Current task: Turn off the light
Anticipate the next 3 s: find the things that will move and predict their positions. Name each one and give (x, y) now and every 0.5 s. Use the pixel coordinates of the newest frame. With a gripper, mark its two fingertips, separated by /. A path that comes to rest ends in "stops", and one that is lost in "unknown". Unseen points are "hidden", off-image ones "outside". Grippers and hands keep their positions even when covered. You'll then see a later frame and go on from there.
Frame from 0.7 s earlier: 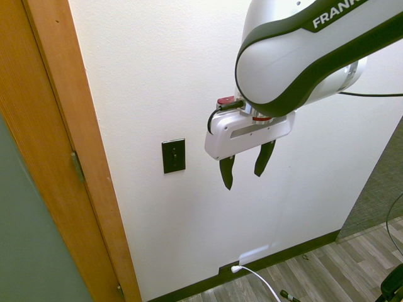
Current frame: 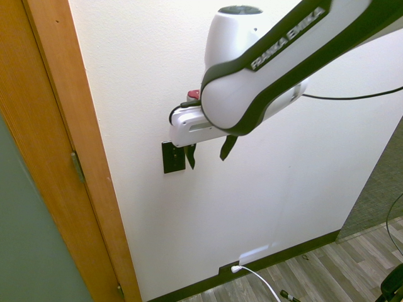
robot gripper: (193, 169)/(223, 160) (180, 165)/(206, 158) (167, 161)/(189, 155) (170, 160)/(185, 156) (173, 160)/(181, 157) (175, 160)/(178, 160) (176, 165)/(178, 164)

